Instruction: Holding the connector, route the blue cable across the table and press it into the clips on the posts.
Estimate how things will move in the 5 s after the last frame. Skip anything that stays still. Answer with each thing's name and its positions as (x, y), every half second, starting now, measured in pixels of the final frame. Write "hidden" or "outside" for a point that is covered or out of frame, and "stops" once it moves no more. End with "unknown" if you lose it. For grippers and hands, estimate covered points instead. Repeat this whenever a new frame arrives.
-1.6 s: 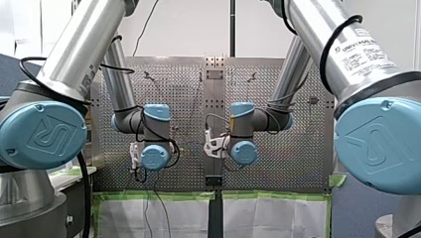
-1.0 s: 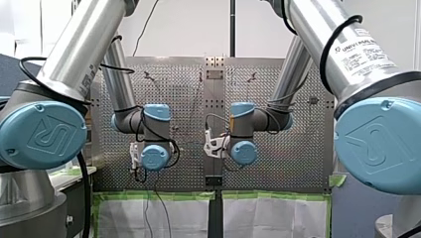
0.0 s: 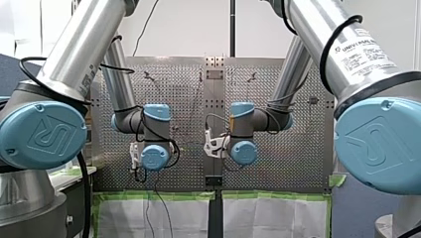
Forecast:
blue cable with connector: (168, 172) (168, 172) (168, 172) (168, 172) (168, 172) (168, 172) (168, 175) (166, 175) (162, 174) (160, 171) (158, 164)
robot's left gripper: (171, 144) (171, 144) (171, 144) (171, 144) (171, 144) (171, 144) (171, 144) (166, 144) (160, 147) (157, 144) (154, 129)
robot's right gripper: (225, 142) (225, 142) (225, 142) (225, 142) (225, 142) (225, 142) (225, 156) (225, 159) (225, 159) (225, 150) (213, 124)

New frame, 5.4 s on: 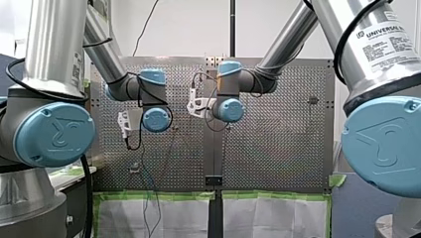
blue cable with connector: (155, 155) (150, 146) (145, 139) (142, 137) (141, 136) (140, 136) stops
robot's left gripper: (154, 112) (146, 95) (139, 80) (137, 76) (136, 74) (135, 74) (134, 74) (133, 75) (132, 77) (136, 82) (135, 85)
robot's right gripper: (204, 107) (198, 89) (192, 96) (188, 97) (185, 93) (180, 92) (178, 83) (178, 75) (178, 65) (179, 62) (182, 66)

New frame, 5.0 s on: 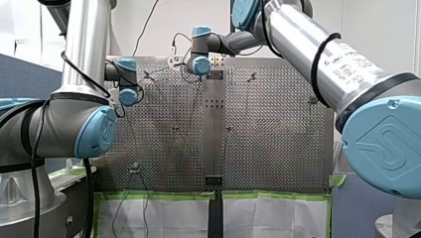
blue cable with connector: (138, 139) (139, 138) (142, 138) (144, 137) (145, 135) (145, 134) (145, 133) (146, 133) (146, 135) stops
robot's left gripper: (135, 85) (131, 86) (134, 87) (135, 85) (141, 77) (149, 78) (155, 72) (157, 73) (158, 78) (158, 78) (156, 84)
robot's right gripper: (182, 66) (180, 70) (182, 79) (183, 84) (183, 85) (184, 85) (184, 85) (186, 86) (187, 87) (188, 88) (188, 92)

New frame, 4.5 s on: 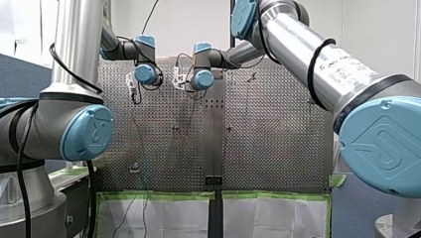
robot's left gripper: (158, 78) (156, 84) (156, 93) (156, 109) (156, 133) (160, 131) (161, 132) (161, 128) (161, 130) (159, 132) (160, 137)
robot's right gripper: (188, 88) (188, 92) (191, 109) (191, 121) (192, 122) (193, 129) (195, 127) (199, 128) (204, 126) (206, 126) (208, 126)

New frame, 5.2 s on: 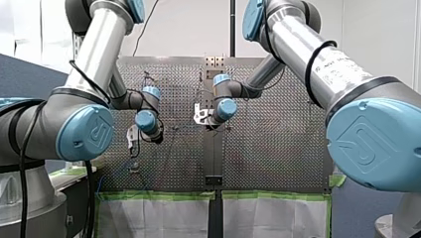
blue cable with connector: (141, 136) (142, 136) (142, 135) (143, 135) (143, 135) (144, 135) (144, 135) (144, 135) (145, 133) (146, 128) (147, 125)
robot's left gripper: (160, 137) (161, 130) (166, 126) (179, 118) (187, 123) (189, 126) (191, 129) (190, 129) (189, 127) (190, 113) (187, 96)
robot's right gripper: (208, 126) (209, 126) (210, 126) (213, 125) (214, 125) (214, 125) (214, 124) (214, 124) (215, 114) (218, 98) (220, 84)

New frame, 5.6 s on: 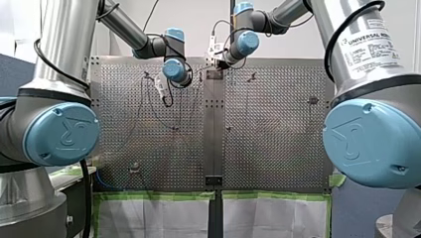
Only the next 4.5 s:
robot's left gripper: (187, 79) (188, 81) (187, 81) (187, 85) (186, 88) (187, 84) (189, 79) (196, 60) (209, 62) (217, 68)
robot's right gripper: (219, 66) (221, 71) (224, 73) (232, 78) (237, 78) stops

